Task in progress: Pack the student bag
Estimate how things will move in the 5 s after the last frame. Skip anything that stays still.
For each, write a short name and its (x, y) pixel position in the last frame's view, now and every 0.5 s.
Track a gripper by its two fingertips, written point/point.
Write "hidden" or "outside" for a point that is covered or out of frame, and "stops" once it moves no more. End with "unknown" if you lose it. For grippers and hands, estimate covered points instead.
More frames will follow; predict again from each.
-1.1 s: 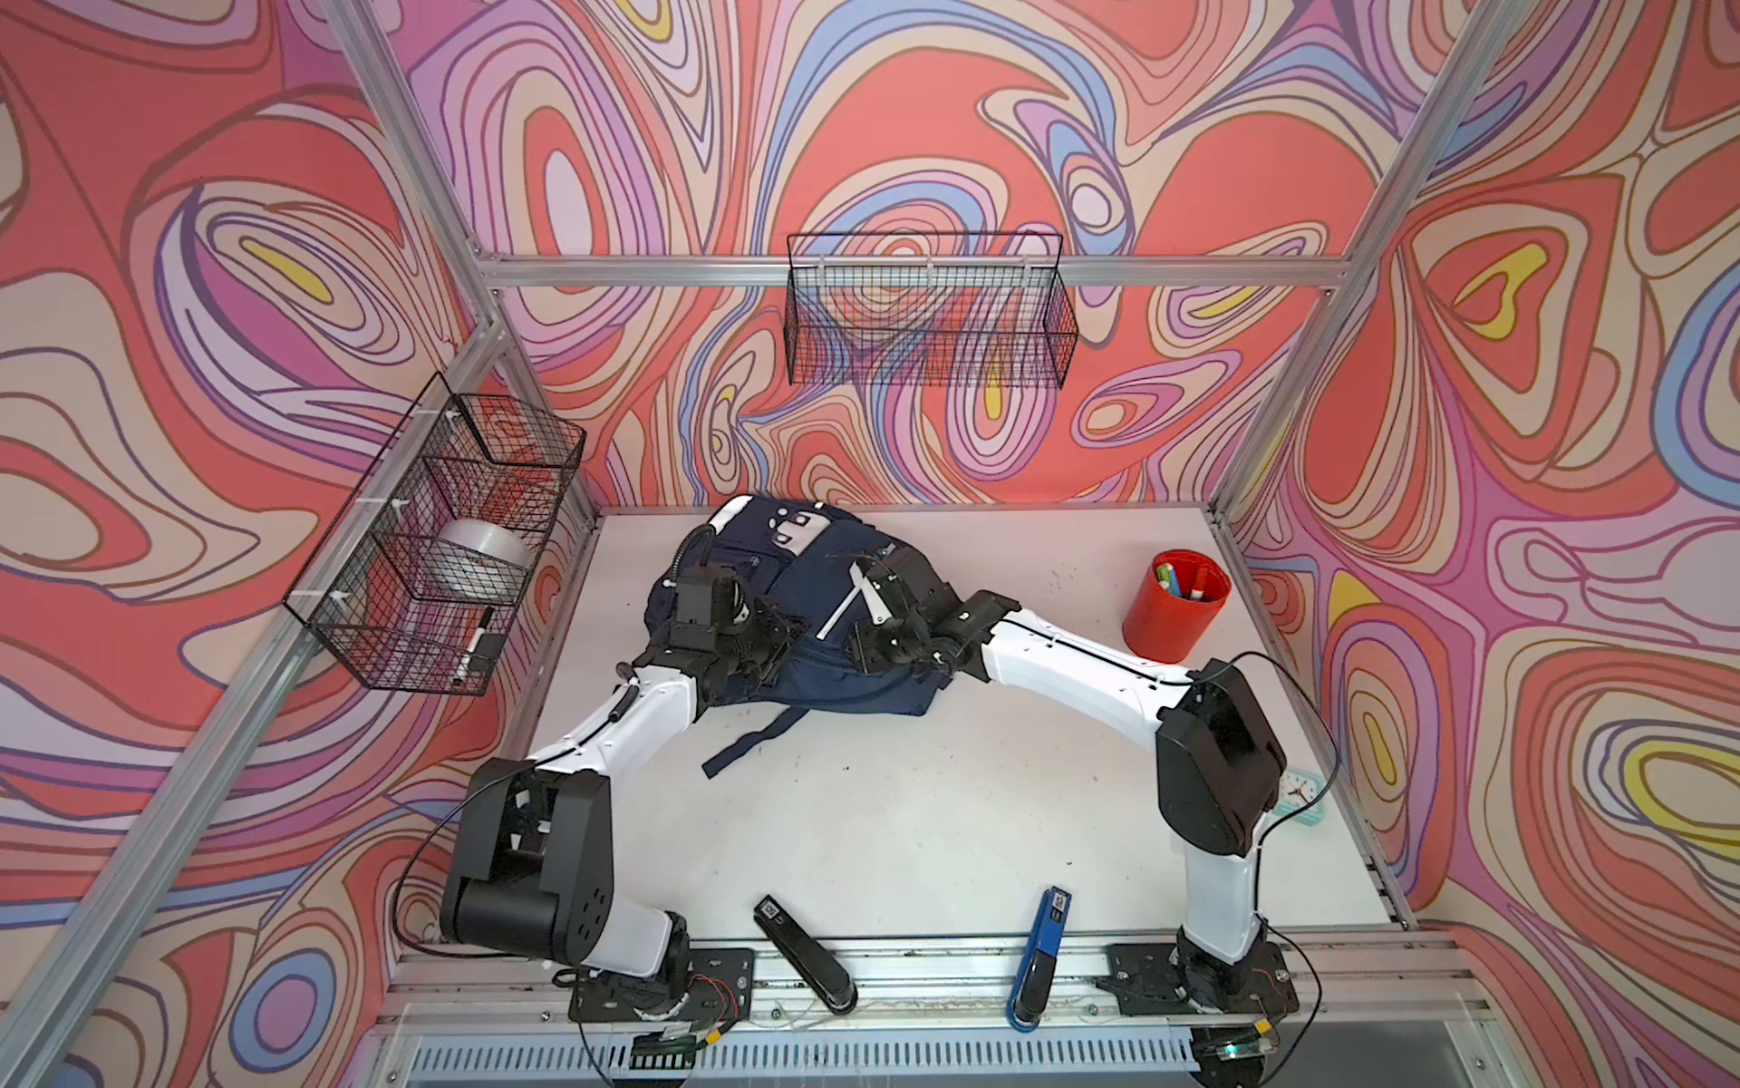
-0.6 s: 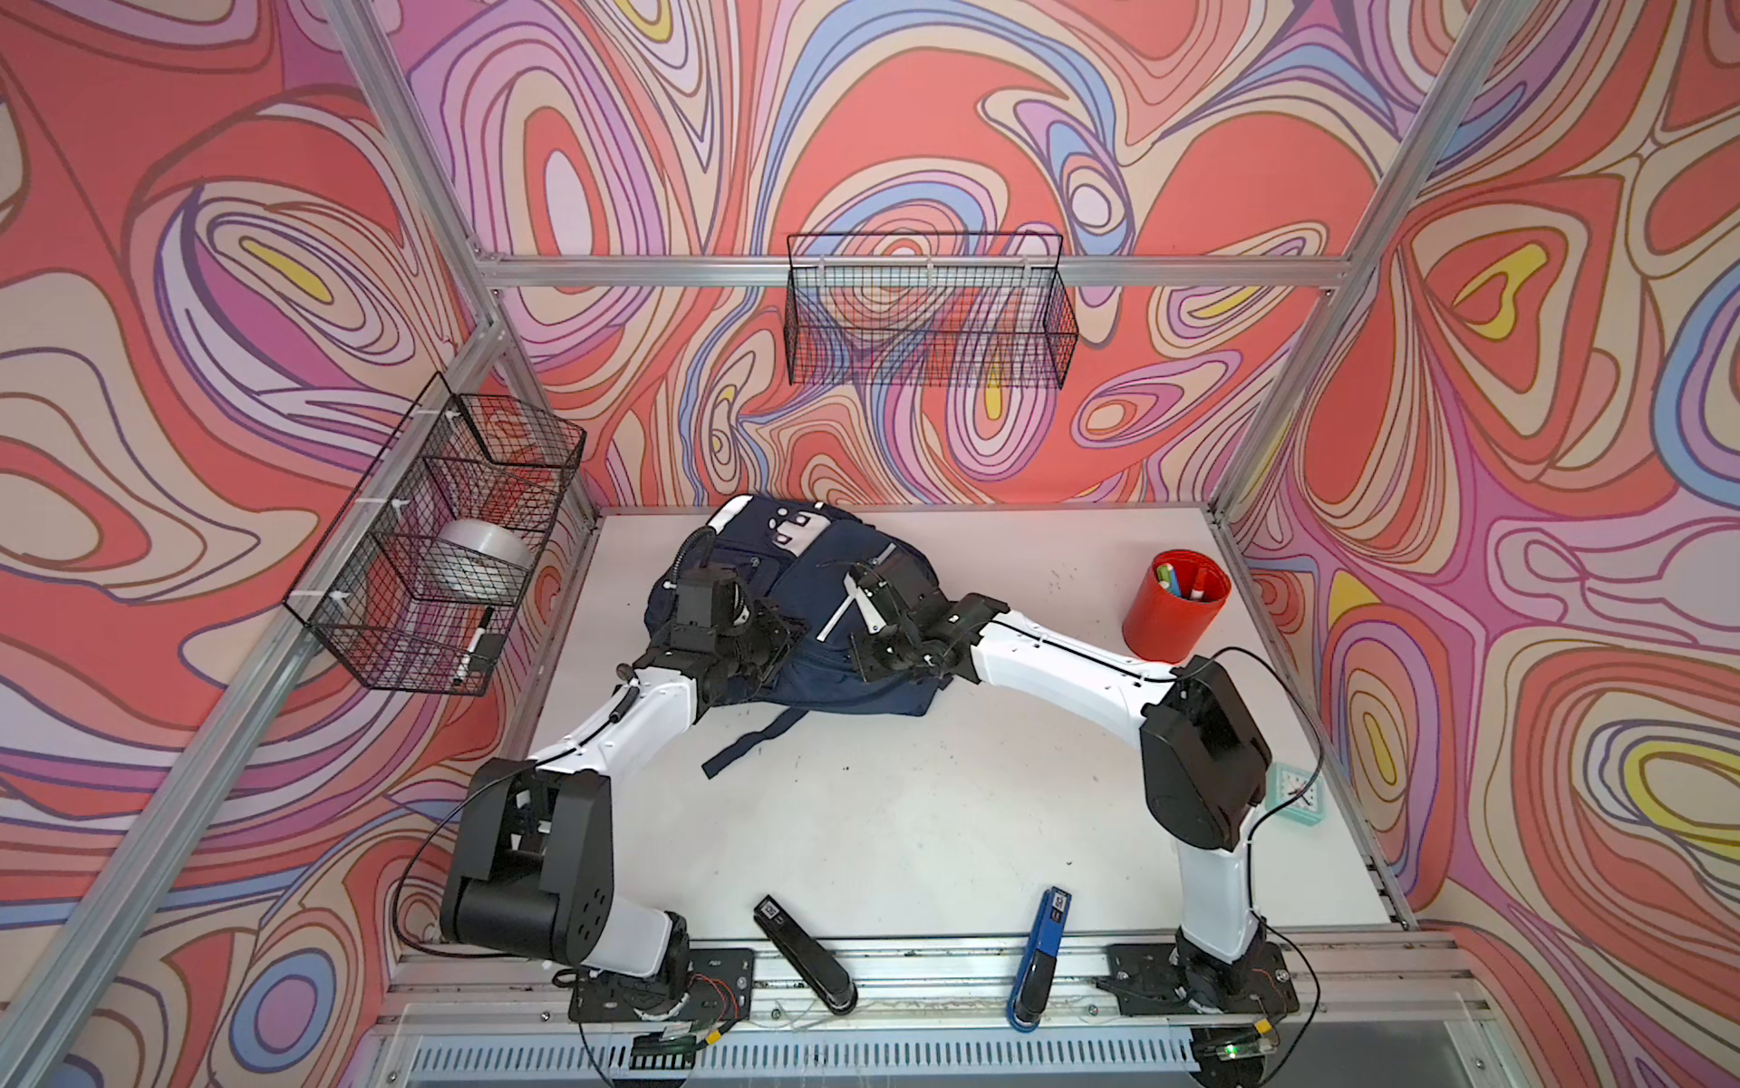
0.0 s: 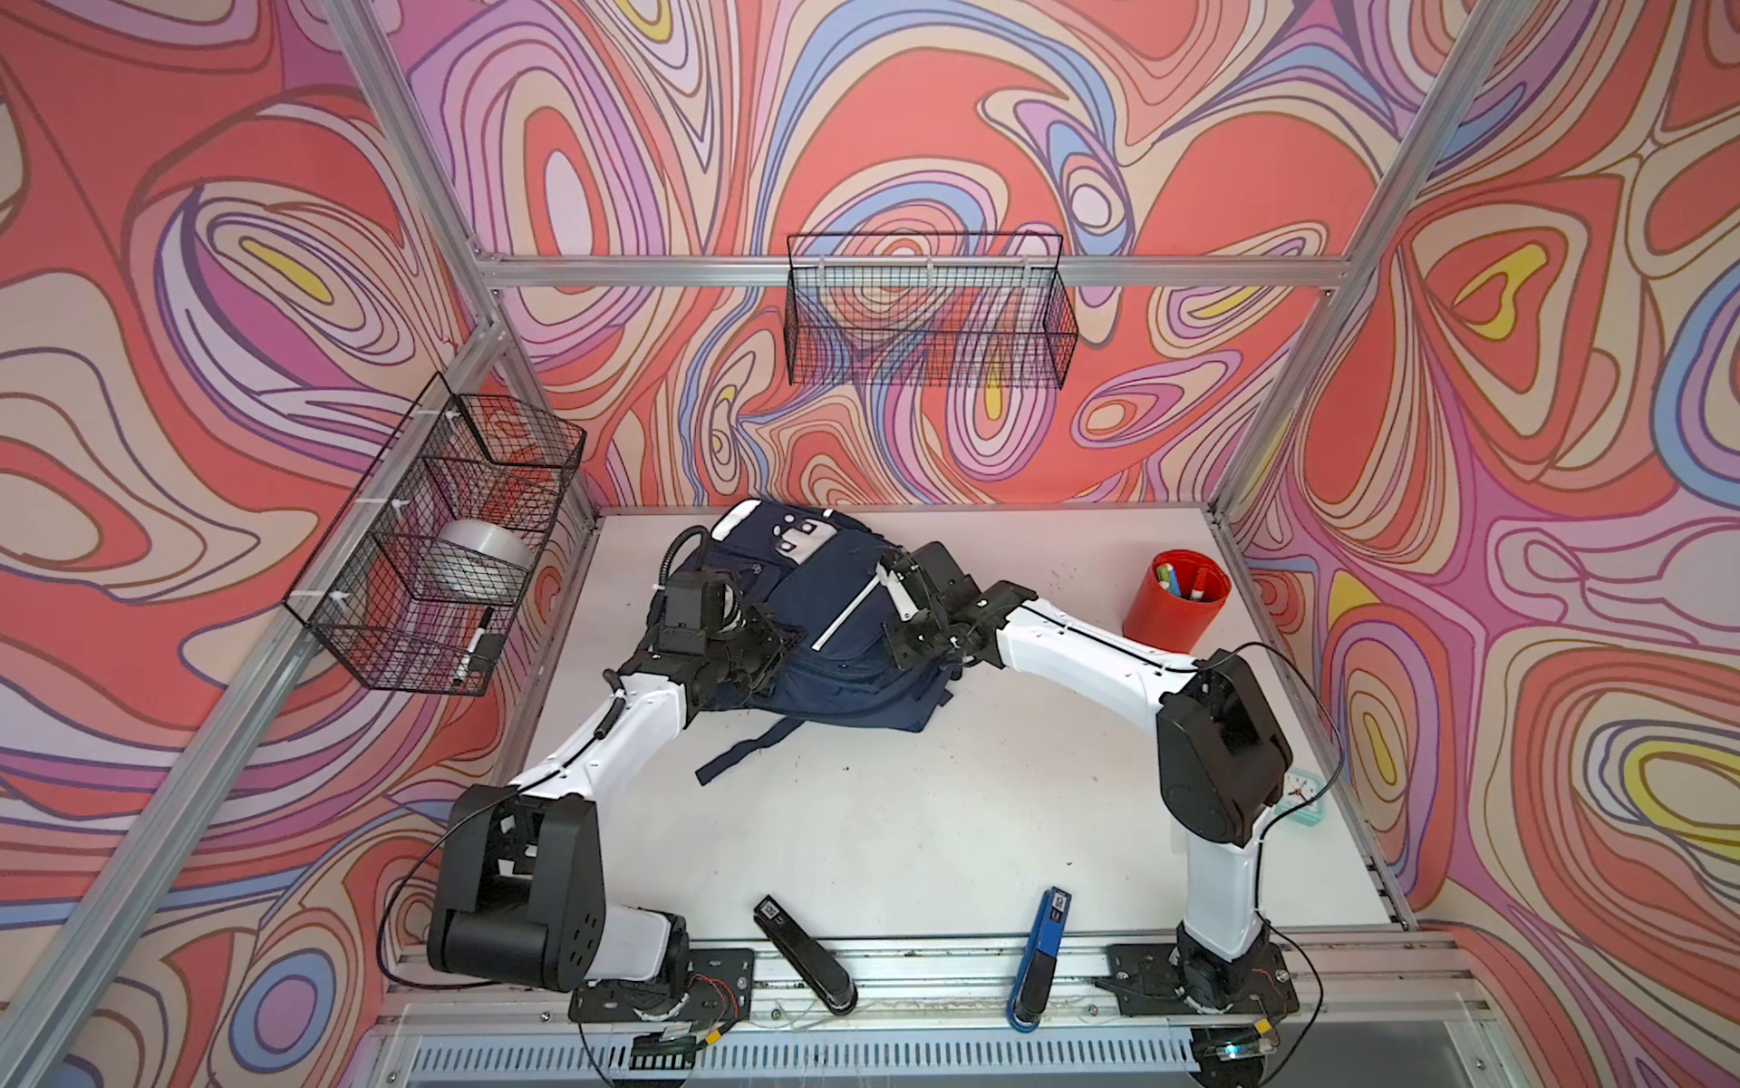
navy blue backpack: (808, 620) (818, 631) (813, 645) (813, 647) (809, 652) (806, 660) (811, 650) (796, 653) stops
left gripper: (783, 636)/(778, 656) (778, 623)/(769, 645) (862, 642)/(854, 661) (905, 652)/(897, 669) (905, 651)/(897, 667) (851, 675)/(842, 693) (843, 688)/(832, 705) (812, 655)/(803, 675) (843, 654)/(832, 675) (860, 660)/(851, 679) (859, 672)/(849, 691)
right gripper: (892, 642)/(900, 656) (922, 620)/(930, 634) (924, 650)/(932, 664) (924, 658)/(932, 671) (923, 660)/(931, 673) (918, 646)/(926, 659) (928, 624)/(936, 637) (895, 665)/(903, 678) (879, 674)/(887, 688) (881, 689)/(889, 702) (884, 689)/(892, 702)

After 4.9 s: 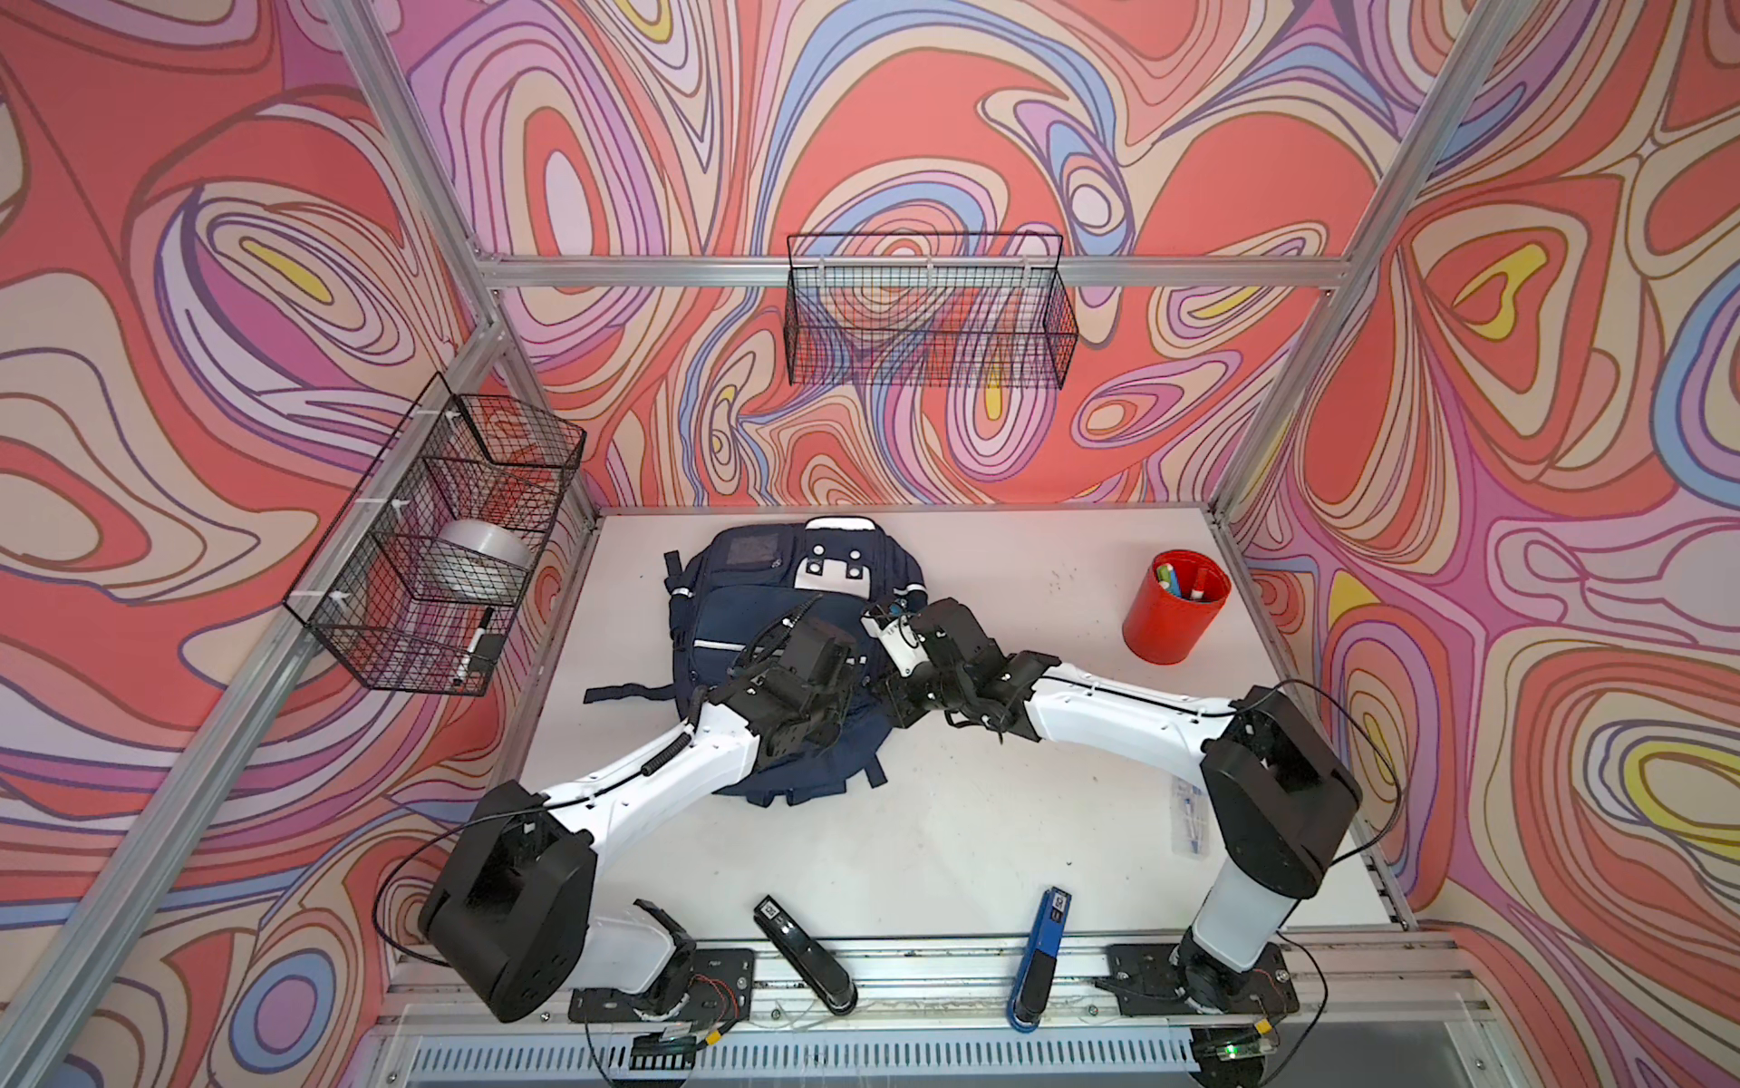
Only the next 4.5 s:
left gripper: (862, 672)/(851, 691) (843, 675)/(835, 694) (837, 666)/(829, 685) (845, 669)/(837, 688) (781, 668)/(800, 679) (717, 667)/(763, 670) (652, 666)/(726, 661) (653, 662)/(728, 657) (659, 645)/(733, 642) (661, 642)/(734, 639)
right gripper: (884, 691)/(892, 704) (884, 675)/(892, 688) (881, 658)/(889, 672) (884, 650)/(892, 664) (952, 646)/(976, 653) (1020, 643)/(1060, 642) (1087, 639)/(1145, 631) (1100, 640)/(1161, 637) stops

